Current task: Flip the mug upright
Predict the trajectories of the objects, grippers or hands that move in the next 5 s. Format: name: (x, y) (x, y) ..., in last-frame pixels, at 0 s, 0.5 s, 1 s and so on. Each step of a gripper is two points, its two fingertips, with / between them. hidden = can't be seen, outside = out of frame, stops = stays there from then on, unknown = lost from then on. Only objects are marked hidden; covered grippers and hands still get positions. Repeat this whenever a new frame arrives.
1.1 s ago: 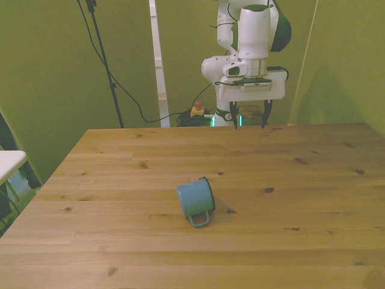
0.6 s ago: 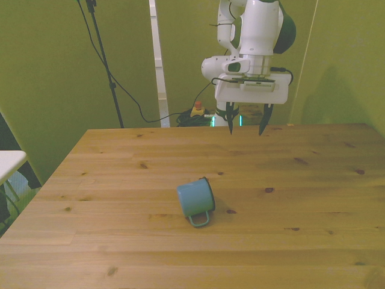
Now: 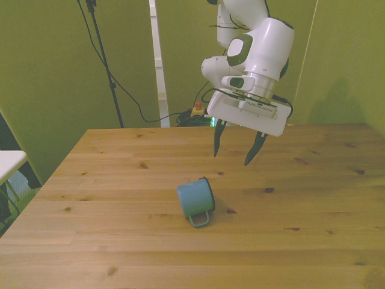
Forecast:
blue enamel mug: (196, 200) (196, 200) (196, 200) (196, 200) (196, 200) (196, 201) (195, 201) (193, 202) (188, 196) (191, 172) (247, 179)
gripper: (216, 155)/(244, 163) (203, 165)/(230, 176) (192, 166)/(217, 181) (189, 167)/(211, 186) (182, 170)/(204, 190) (175, 173)/(196, 194) (174, 173)/(195, 194) (182, 182)/(192, 192) (185, 185)/(186, 187) (170, 149)/(170, 149) (238, 168)/(238, 168)

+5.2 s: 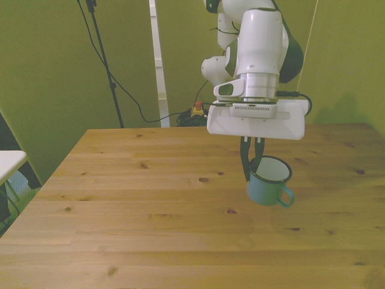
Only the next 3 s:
blue enamel mug: (269, 181) (284, 206) (287, 208) (289, 211) stops
gripper: (252, 182)/(252, 182) (263, 204)/(263, 204) (267, 210)/(267, 210) (273, 209)/(273, 209) (266, 197)/(281, 197) (230, 151)/(254, 151) (236, 150)/(261, 145)

